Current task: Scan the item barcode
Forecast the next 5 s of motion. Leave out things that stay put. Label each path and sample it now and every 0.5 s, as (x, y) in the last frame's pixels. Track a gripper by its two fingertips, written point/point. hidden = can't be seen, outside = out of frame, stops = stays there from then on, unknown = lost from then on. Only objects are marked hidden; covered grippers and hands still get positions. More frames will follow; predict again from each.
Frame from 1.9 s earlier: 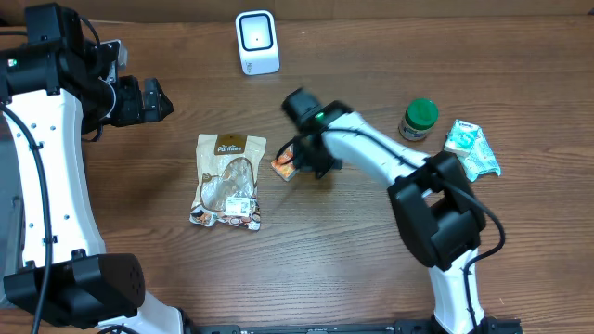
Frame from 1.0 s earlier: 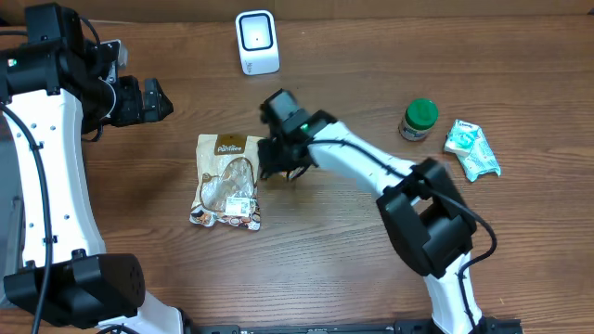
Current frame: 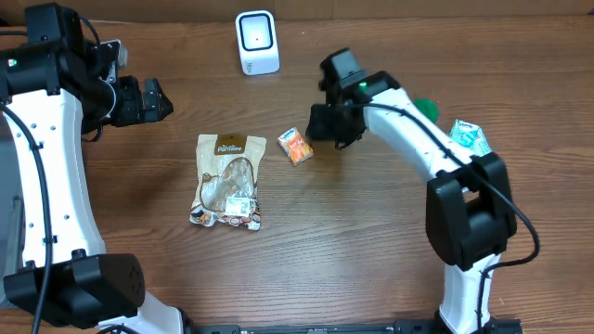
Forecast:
small orange packet: (295, 147) (295, 147) (291, 148) (293, 111) (304, 91) (307, 118) (304, 56) hidden (249, 18) stops
robot's right gripper: (310, 135)/(325, 136) (302, 149)/(316, 150) (305, 152)/(305, 152) (301, 119)/(301, 119) (319, 105)/(319, 105) (320, 127)/(320, 127) (323, 74)/(323, 74) (278, 9)/(278, 9) (266, 21)/(266, 21) (271, 23)/(272, 22) (267, 25)/(267, 25)

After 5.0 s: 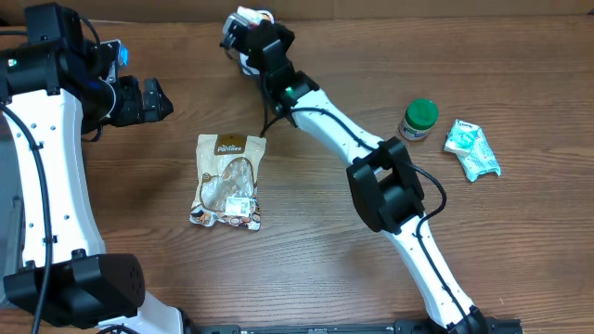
small orange packet: (252, 19) hidden (345, 92) (410, 151) (432, 167) (432, 167) (432, 167) hidden hidden (432, 167) (432, 167)
robot's right gripper: (267, 25)/(267, 25) (279, 34)/(280, 34) (381, 112)/(381, 112) (432, 162)/(434, 162) (411, 140)/(456, 140) (310, 117)/(340, 117) (301, 168)/(333, 164) (286, 166)/(314, 170) (242, 185)/(269, 187) (234, 191)/(249, 192) (248, 194)/(248, 194)

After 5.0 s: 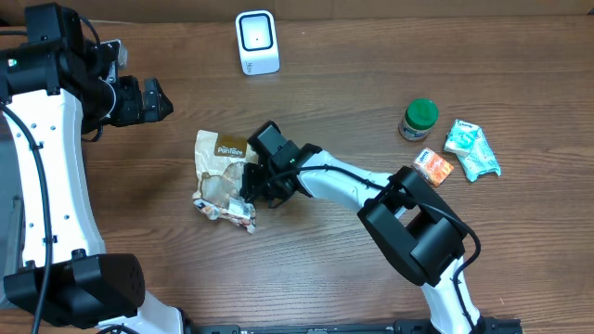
beige and brown snack pouch: (228, 179) (252, 175) (266, 173) stops
robot's left gripper: (112, 117)/(164, 107) (112, 117)/(164, 107) (112, 117)/(164, 107) (112, 117)/(164, 107) (110, 110)/(163, 100) (136, 119)/(161, 110) (223, 134)/(223, 134) (249, 156)/(249, 156) (238, 162)/(238, 161) (240, 169)/(241, 169) (248, 165)/(248, 165)
robot's right gripper: (248, 194)/(248, 194) (282, 177)/(297, 174) (302, 163)/(329, 163) (311, 167)/(337, 164) (316, 174)/(344, 171) (317, 172)/(346, 169) (316, 171)/(345, 168) (317, 170)/(345, 168) (317, 171)/(346, 168) (317, 171)/(345, 169) (300, 175)/(329, 175)

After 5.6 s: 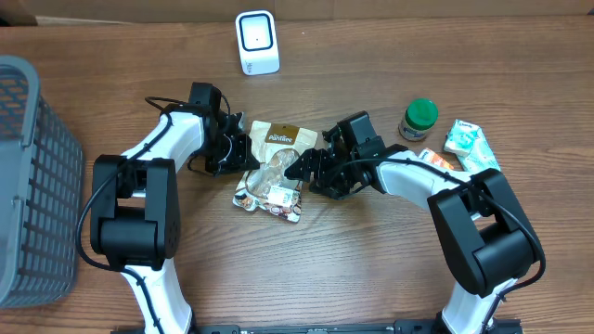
beige and brown snack pouch: (276, 170) (271, 174) (266, 174) (265, 174) (265, 174) (265, 174) (272, 172) (288, 165) (295, 162) (296, 162) (273, 174)
robot's left gripper: (249, 165)/(249, 165) (246, 169)/(246, 169) (213, 118)/(236, 117) (200, 120)/(225, 119) (200, 121)/(225, 120) (200, 121)/(225, 120) (187, 115)/(218, 111) (174, 117)/(204, 110) (176, 124)/(204, 117) (197, 125)/(224, 121) (197, 124)/(225, 121)
robot's right gripper: (289, 177)/(311, 188) (298, 189)/(316, 194) (261, 195)/(284, 192) (261, 223)/(283, 221) (270, 195)/(290, 194) (232, 197)/(252, 192) (226, 204)/(243, 201) (278, 202)/(300, 201) (300, 146)/(322, 141) (332, 124)/(353, 129) (297, 137)/(318, 133)

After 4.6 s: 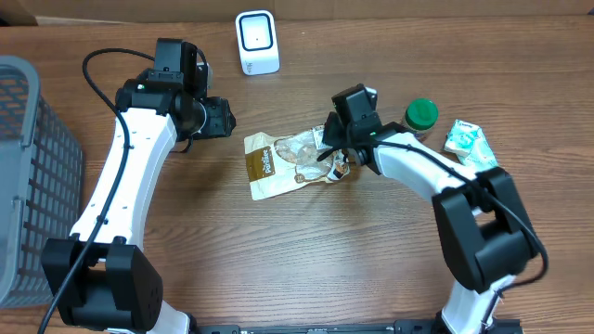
beige and brown snack pouch: (296, 162) (267, 177) (243, 192) (243, 192) (245, 191) (243, 187) (238, 182) (234, 178) (234, 178) (250, 174) (256, 172)
robot's left gripper: (197, 124)/(225, 121) (197, 124)/(225, 122) (209, 133)/(214, 133) (258, 176)/(259, 177) (265, 190)/(266, 190) (271, 167)/(271, 167) (246, 153)/(248, 153) (199, 130)/(204, 129) (186, 172)/(186, 172) (210, 184)/(210, 184) (211, 169)/(212, 169)
robot's right gripper: (328, 129)/(349, 134) (285, 147)/(306, 139) (289, 141)/(308, 135) (345, 124)/(366, 124) (360, 126)/(382, 128) (361, 128)/(381, 130) (361, 133)/(382, 135) (344, 131)/(366, 133) (321, 137)/(343, 137) (320, 137)/(343, 136) (323, 139)/(346, 140)

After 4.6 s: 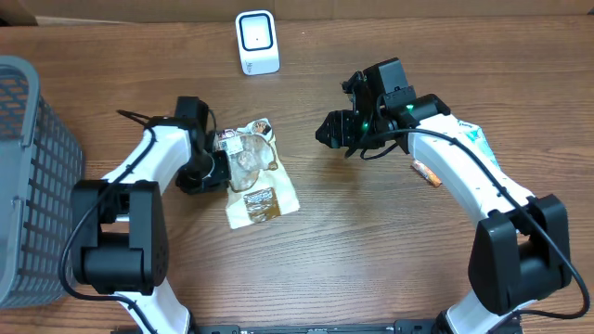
beige and brown snack pouch: (254, 173) (256, 172) (257, 171) (259, 170) (263, 165) (264, 164) (263, 165) (269, 163) (290, 142) (326, 109) (348, 105)
robot's left gripper: (215, 184)/(215, 184) (212, 159)/(212, 158) (216, 157)/(217, 157) (221, 156)/(221, 156) (227, 150)/(227, 150) (227, 150)/(227, 150) (228, 150)/(228, 150) (228, 156)/(228, 156) (205, 99)/(209, 98) (147, 99)/(172, 92) (122, 107)/(172, 92)
robot's right gripper: (320, 137)/(343, 137) (326, 138)/(349, 139) (328, 137)/(351, 139) (327, 137)/(350, 139) (300, 152)/(321, 155) (282, 157)/(301, 162) (262, 170)/(269, 173) (272, 173)/(273, 173) (283, 152)/(283, 152) (338, 120)/(338, 120) (356, 122)/(356, 122)

